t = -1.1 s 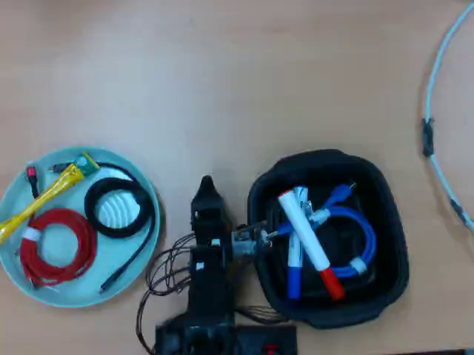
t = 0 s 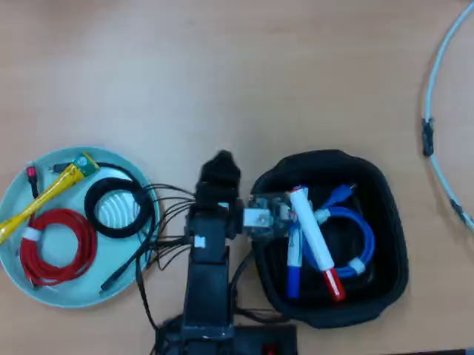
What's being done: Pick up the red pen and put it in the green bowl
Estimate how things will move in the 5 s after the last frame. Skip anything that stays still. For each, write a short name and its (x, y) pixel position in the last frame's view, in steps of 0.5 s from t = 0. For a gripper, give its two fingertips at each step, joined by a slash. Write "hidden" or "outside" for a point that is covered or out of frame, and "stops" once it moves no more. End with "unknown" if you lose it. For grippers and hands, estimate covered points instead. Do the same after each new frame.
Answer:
white marker with red cap: (318, 245) (319, 245) (319, 245) (319, 245) (319, 245) (318, 245) (311, 244) (297, 241) (283, 236) (230, 194) (158, 195)
black plastic container: (328, 239) (328, 239) (328, 239) (328, 239) (328, 239) (328, 238) (324, 237) (320, 236) stops
white marker with blue cap: (297, 243) (297, 243) (297, 243) (297, 243) (297, 242) (296, 242) (292, 240) (288, 239) stops
coiled blue cable: (333, 234) (333, 234) (333, 234) (333, 234) (333, 234) (333, 233) (329, 232) (325, 231) stops
gripper: (225, 155)/(215, 190) (277, 192)/(247, 211) (295, 207)/(263, 219) (313, 214)/(280, 222) (322, 226)/(289, 231) (320, 229)/(288, 233) (310, 230)/(288, 233) (294, 230)/(290, 231) (280, 216)/(277, 217) (222, 174)/(220, 178) (132, 182)/(133, 186)

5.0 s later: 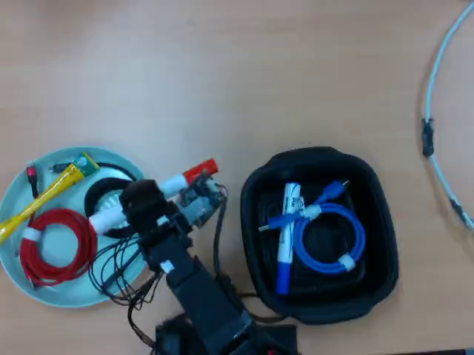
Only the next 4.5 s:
white marker with red cap: (153, 195) (106, 197) (81, 219) (78, 228) (63, 214) (55, 205) stops
black plastic container: (319, 235) (319, 235) (319, 235) (319, 235) (319, 235) (319, 235) (319, 235) (319, 235) (317, 240) (315, 246)
coiled blue cable: (324, 231) (324, 231) (324, 231) (324, 231) (324, 231) (324, 231) (324, 231) (324, 231) (322, 237) (320, 243)
gripper: (129, 184)/(131, 187) (79, 193)/(81, 196) (52, 221)/(55, 224) (50, 234)/(53, 237) (30, 223)/(48, 236) (41, 213)/(65, 234) (109, 192)/(110, 193) (189, 201)/(189, 201) (214, 210)/(214, 210) (219, 227)/(219, 227)

